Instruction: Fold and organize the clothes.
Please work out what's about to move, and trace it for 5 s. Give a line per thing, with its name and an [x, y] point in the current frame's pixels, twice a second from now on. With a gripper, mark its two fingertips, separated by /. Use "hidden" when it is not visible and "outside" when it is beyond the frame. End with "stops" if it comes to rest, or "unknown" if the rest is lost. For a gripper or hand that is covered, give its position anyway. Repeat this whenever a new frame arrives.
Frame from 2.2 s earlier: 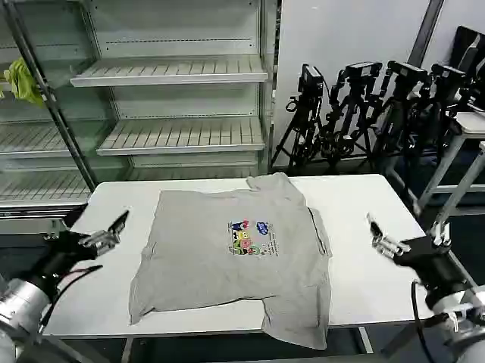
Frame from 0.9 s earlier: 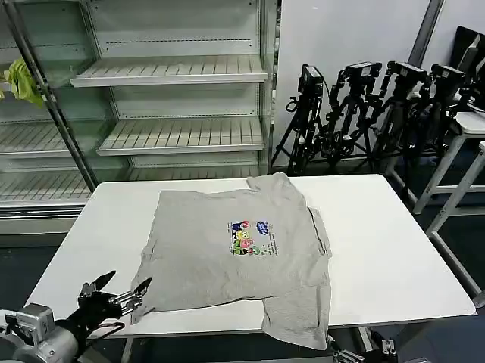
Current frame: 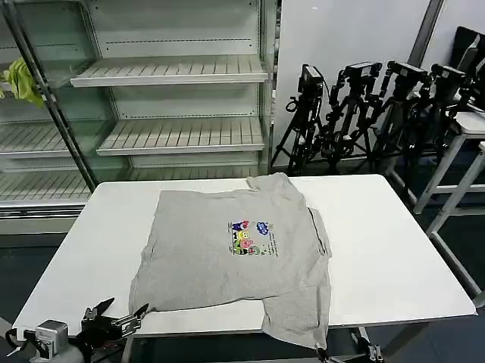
grey printed T-shirt: [238, 256] [238, 256] [238, 256] [238, 256] [238, 255] [237, 255] [235, 255] [234, 256] [234, 257] [234, 251] [234, 243]
robot's left gripper: [116, 297]/[146, 300] [118, 303]/[147, 307] [122, 303]/[145, 306] [124, 304]/[145, 307] [127, 305]/[143, 307] [130, 306]/[139, 307] [134, 307]/[136, 308] [133, 308]/[135, 308] [130, 305]/[131, 306] [126, 290]/[128, 290] [126, 264]/[128, 264]
robot's right gripper: [314, 339]/[345, 330] [303, 339]/[333, 329] [306, 338]/[336, 330] [313, 340]/[343, 333] [313, 337]/[328, 333] [318, 335]/[318, 335] [317, 336]/[317, 336] [317, 337]/[317, 337] [330, 332]/[330, 332] [331, 289]/[331, 289] [320, 255]/[320, 255]

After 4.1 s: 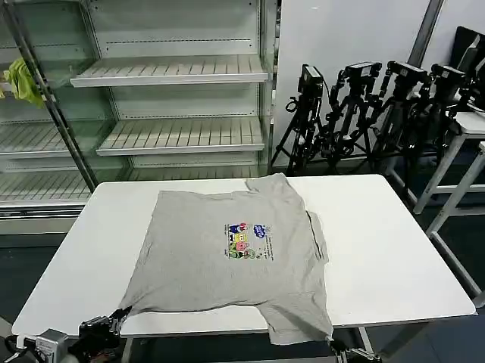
grey printed T-shirt: [234, 257] [234, 249] [234, 241] [234, 233] stops
robot's left gripper: [128, 303]/[130, 304] [127, 285]/[128, 285] [126, 261]/[127, 261] [130, 251]/[132, 252] [135, 244]/[136, 245] [134, 238]/[136, 238] [138, 235]/[140, 236] [140, 238]/[141, 238] [141, 241]/[143, 242] [141, 244]/[142, 244] [139, 246]/[141, 247]
robot's right gripper: [331, 328]/[331, 328] [330, 282]/[330, 282] [321, 253]/[321, 253] [335, 248]/[335, 248] [344, 237]/[344, 237] [342, 231]/[342, 231] [322, 242]/[346, 227] [296, 244]/[318, 230] [265, 240]/[285, 229] [253, 232]/[260, 228] [254, 233]/[268, 227]

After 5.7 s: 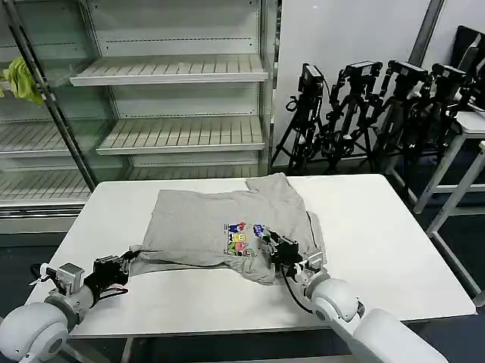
robot's left gripper: [138, 248]/[140, 248] [138, 247]/[140, 248] [139, 246]/[140, 247] [142, 246]/[143, 247] [141, 248]/[142, 248] [139, 249]/[141, 249] [140, 250]/[141, 250] [140, 250]/[141, 251] [141, 247]/[142, 248] [141, 243]/[143, 244] [142, 234]/[144, 235]
robot's right gripper: [266, 232]/[266, 232] [272, 232]/[272, 232] [286, 227]/[286, 227] [276, 235]/[299, 226] [261, 240]/[283, 231] [261, 235]/[266, 233] [266, 234]/[266, 234] [273, 232]/[273, 232] [296, 224]/[296, 224] [314, 213]/[314, 213] [318, 196]/[318, 196]

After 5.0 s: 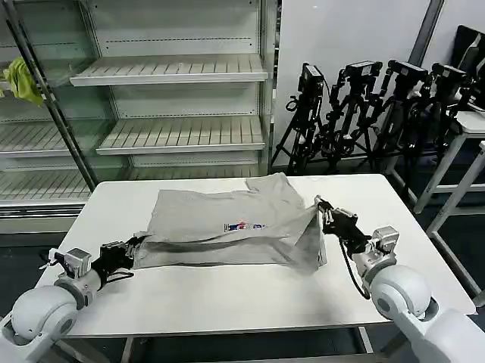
robot's left gripper: [143, 234]/[144, 234] [152, 229]/[153, 229] [141, 222]/[164, 231] [126, 219]/[150, 228] [131, 239]/[156, 248] [136, 249]/[161, 257] [139, 250]/[163, 259] [151, 254]/[152, 255] [151, 254]/[152, 255] [149, 257]/[150, 257] [149, 266]/[151, 266]
robot's right gripper: [318, 195]/[318, 195] [318, 199]/[318, 199] [307, 213]/[331, 206] [320, 213]/[345, 206] [308, 256]/[333, 246] [303, 268]/[328, 258] [305, 265]/[323, 257] [313, 263]/[315, 262] [315, 262]/[315, 262] [318, 265]/[318, 265] [308, 273]/[332, 262]

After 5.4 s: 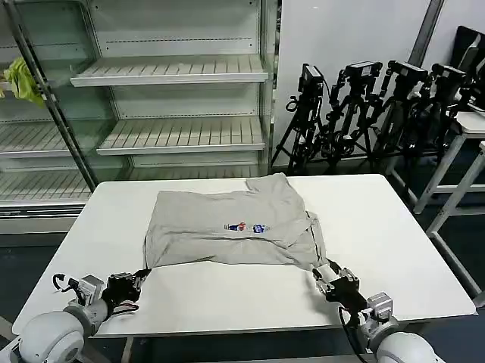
grey printed T-shirt: [236, 227] [236, 227] [237, 230] [239, 233] [246, 241] [254, 246] stops
robot's left gripper: [150, 267]/[151, 268] [150, 269]/[151, 270] [151, 270]/[152, 271] [150, 275]/[152, 275] [149, 283]/[150, 284] [145, 293]/[146, 294] [143, 303]/[149, 305] [130, 277]/[157, 290] [125, 234]/[152, 245] [141, 212]/[164, 222] [157, 207]/[179, 218]
robot's right gripper: [307, 266]/[331, 256] [315, 258]/[315, 258] [314, 258]/[314, 258] [321, 264]/[321, 264] [337, 274]/[337, 274] [351, 274]/[351, 274] [339, 279]/[364, 267] [339, 262]/[366, 251] [341, 219]/[368, 211] [310, 185]/[332, 181] [291, 169]/[311, 167]

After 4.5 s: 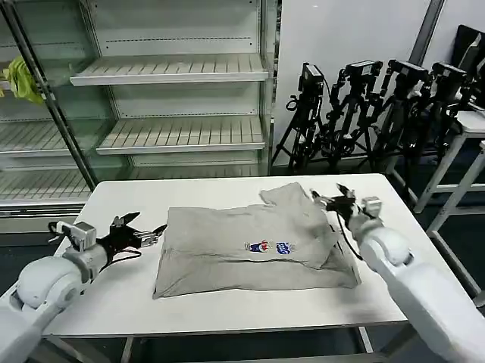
robot's left gripper: [141, 212]/[164, 222] [157, 207]/[179, 218] [166, 202]/[186, 212] [175, 197]/[194, 207] [169, 199]/[187, 208] [171, 204]/[181, 209] [174, 208]/[175, 209] [174, 209]/[175, 209] [170, 205]/[171, 205] [164, 207]/[165, 207] [159, 222]/[160, 222]
robot's right gripper: [310, 185]/[332, 181] [291, 169]/[311, 167] [285, 176]/[304, 174] [287, 181]/[306, 179] [290, 183]/[309, 182] [289, 186]/[304, 184] [297, 186]/[297, 186] [297, 185]/[297, 185] [301, 181]/[301, 181] [307, 177]/[307, 177] [319, 193]/[319, 193]

